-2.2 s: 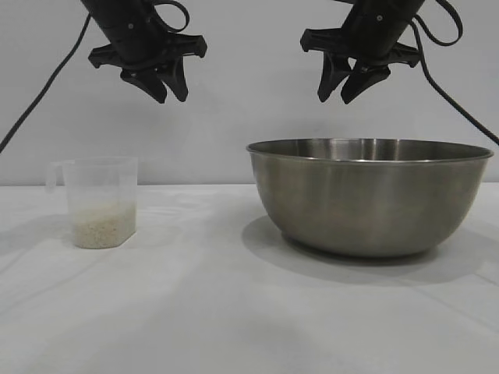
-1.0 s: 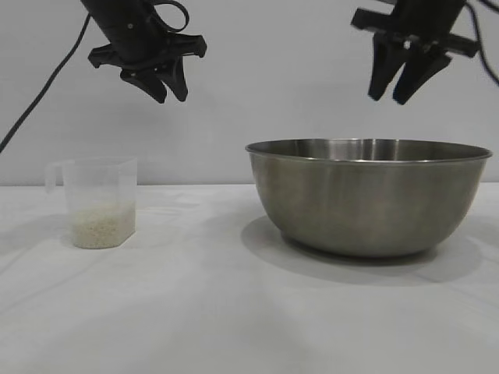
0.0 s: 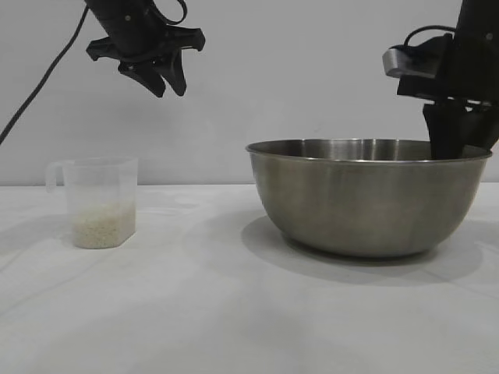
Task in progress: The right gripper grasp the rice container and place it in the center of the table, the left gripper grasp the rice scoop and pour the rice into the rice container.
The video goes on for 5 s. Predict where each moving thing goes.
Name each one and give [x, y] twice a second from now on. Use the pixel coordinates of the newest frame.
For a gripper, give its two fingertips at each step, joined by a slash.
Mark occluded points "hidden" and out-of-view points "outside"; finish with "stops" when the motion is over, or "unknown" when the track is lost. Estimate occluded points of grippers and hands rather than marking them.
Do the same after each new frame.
stainless steel bowl: [370, 193] [341, 194] [314, 197] [308, 198] stops
left gripper: [160, 97]/[181, 95] [160, 96]/[181, 94] [160, 95]/[181, 93] [159, 92]/[180, 91] [157, 86]/[178, 85] [156, 82]/[177, 81] [156, 82]/[177, 81] [155, 81]/[176, 80] [138, 64]/[160, 64] [86, 30]/[107, 25] [44, 77]/[47, 50]
right gripper: [448, 175]/[466, 168] [411, 160]/[434, 159] [364, 138]/[410, 143] [359, 80]/[414, 90] outside outside outside outside outside outside outside

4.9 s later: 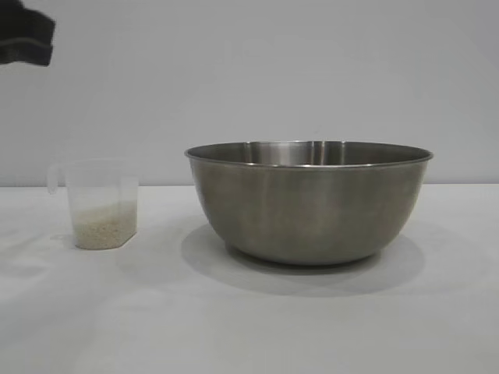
clear plastic measuring cup: [99, 201] [99, 201] [99, 201] [99, 201] [99, 201] [99, 201] [109, 201] [150, 141] [210, 95] [257, 91] [258, 122]
left gripper: [50, 57]/[54, 30] [28, 138]/[26, 115] [34, 211]/[29, 192] [51, 196]/[51, 179] [52, 208]/[55, 194] [71, 194]/[73, 184] [101, 187]/[96, 178] [142, 126]/[136, 112] [216, 65]/[208, 50] [282, 56]/[285, 45] [298, 86]/[304, 76]

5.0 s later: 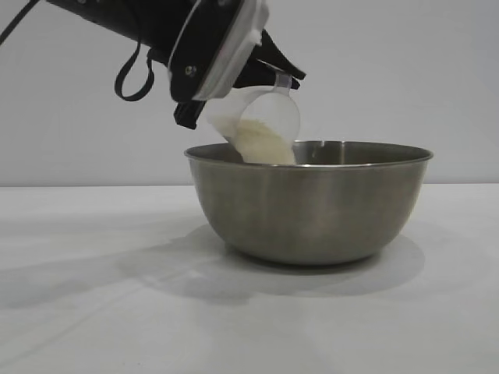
clear plastic measuring cup: [258, 122] [264, 118] [228, 110] [162, 97] [116, 116] [115, 188] [118, 197] stops
left gripper: [298, 86]/[304, 76] [304, 84]/[312, 74] [255, 76]/[259, 67] [167, 67]/[167, 59] [108, 89]/[104, 82] [105, 170]/[100, 165] [79, 177]/[75, 168] [12, 129]/[23, 95] outside outside outside

